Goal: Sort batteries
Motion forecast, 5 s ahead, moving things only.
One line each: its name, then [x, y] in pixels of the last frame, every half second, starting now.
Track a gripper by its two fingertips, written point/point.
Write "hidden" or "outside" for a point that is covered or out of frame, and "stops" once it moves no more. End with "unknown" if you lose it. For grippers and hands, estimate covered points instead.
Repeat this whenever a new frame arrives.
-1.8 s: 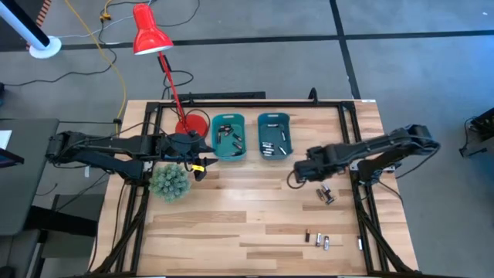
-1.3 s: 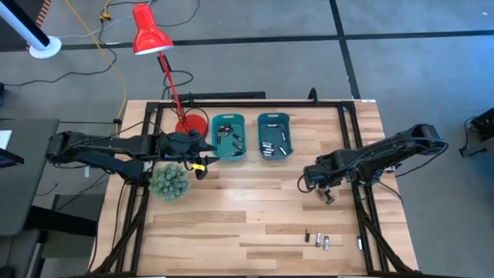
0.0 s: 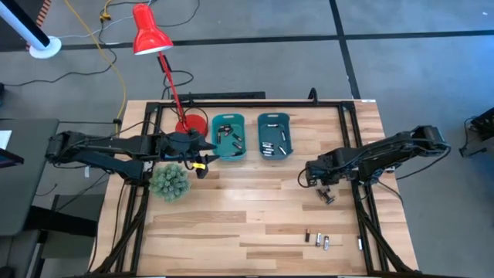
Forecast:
silver battery: [326, 187] hidden hidden hidden hidden hidden [263, 136] stops
robot's right gripper: [325, 182]/[326, 182] [310, 156]/[310, 156] [280, 127]/[280, 127] [272, 134]/[273, 133] [269, 134]/[273, 132] [275, 132]/[279, 130] [307, 166]/[311, 165] [326, 184]/[334, 182] [324, 192]/[332, 188] [323, 195]/[330, 191] [324, 195]/[327, 194]

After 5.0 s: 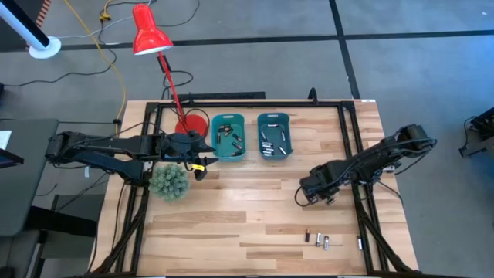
black and copper battery: [326, 195] [324, 193] hidden hidden hidden hidden [239, 134] stops
robot's right gripper: [324, 195]/[327, 193] [325, 189]/[325, 189] [294, 161]/[295, 161] [241, 140]/[241, 140] [231, 139]/[233, 138] [231, 139]/[236, 135] [259, 142]/[263, 137] [307, 173]/[313, 172] [314, 193]/[324, 191] [315, 195]/[320, 193] [307, 187]/[307, 187]

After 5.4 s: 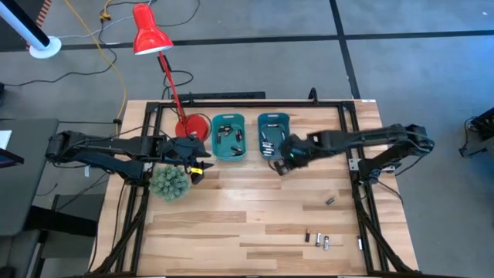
robot's right gripper: [284, 164]/[285, 164] [239, 137]/[239, 137] [230, 139]/[231, 139] [232, 142]/[235, 139] [249, 139]/[253, 135] [289, 162]/[294, 161] [317, 191]/[325, 194] [328, 201]/[340, 202] [327, 202]/[334, 196] [337, 202]/[337, 194] [333, 202]/[333, 198]

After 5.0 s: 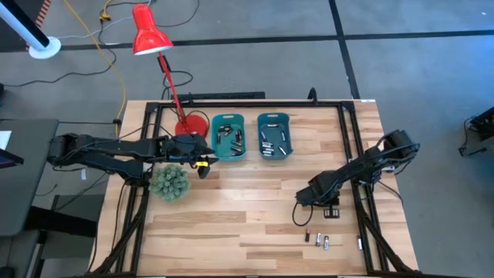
robot's left gripper: [216, 152]/[219, 159] [217, 154]/[220, 160] [218, 153]/[221, 160] [218, 153]/[220, 161] [218, 153]/[220, 161] [214, 148]/[217, 156] [196, 145]/[197, 153] [195, 147]/[195, 155] [196, 152]/[196, 160] [200, 148]/[201, 156] [197, 146]/[198, 154]
robot's right gripper: [333, 202]/[333, 198] [321, 199]/[321, 199] [293, 179]/[293, 178] [259, 149]/[259, 149] [254, 147]/[254, 147] [253, 147]/[253, 146] [266, 156]/[266, 156] [269, 176]/[269, 176] [285, 177]/[285, 177] [300, 180]/[300, 180] [305, 179]/[305, 179]

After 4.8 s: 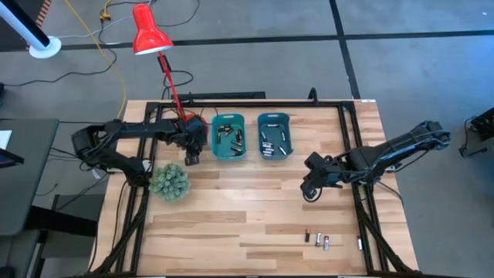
robot's left gripper: [199, 144]/[200, 152] [194, 149]/[196, 156] [192, 155]/[193, 156] [191, 147]/[191, 148] [213, 123]/[213, 124] [232, 134]/[233, 135] [231, 140]/[232, 143] [230, 137]/[233, 144] [229, 131]/[232, 139] [232, 114]/[237, 123] [245, 129]/[250, 139]
robot's right gripper: [303, 179]/[303, 179] [306, 178]/[306, 178] [305, 174]/[305, 174] [305, 174]/[305, 174] [305, 170]/[305, 170] [305, 174]/[305, 173] [305, 174]/[305, 174] [305, 174]/[305, 174] [308, 176]/[308, 176] [317, 179]/[317, 178] [317, 179]/[317, 179]

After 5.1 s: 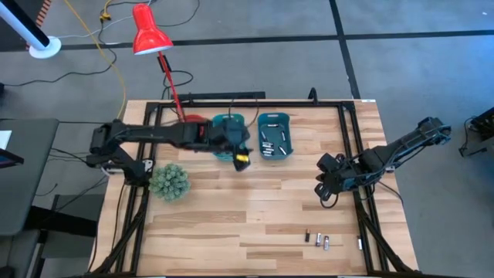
robot's left gripper: [248, 137]/[252, 147] [237, 158]/[241, 168] [226, 171]/[229, 181] [226, 172]/[228, 182] [225, 176]/[228, 186] [225, 179]/[227, 190] [225, 179]/[227, 190] [225, 179]/[227, 190] [225, 177]/[227, 187] [226, 172]/[227, 183] [226, 172]/[228, 182]
robot's right gripper: [317, 179]/[317, 179] [314, 181]/[315, 179] [306, 194]/[313, 185] [301, 207]/[313, 204] [303, 224]/[316, 224] [296, 235]/[310, 234] [298, 237]/[309, 236] [303, 237]/[304, 236] [305, 217]/[306, 217] [277, 166]/[278, 165] [248, 143]/[248, 142]

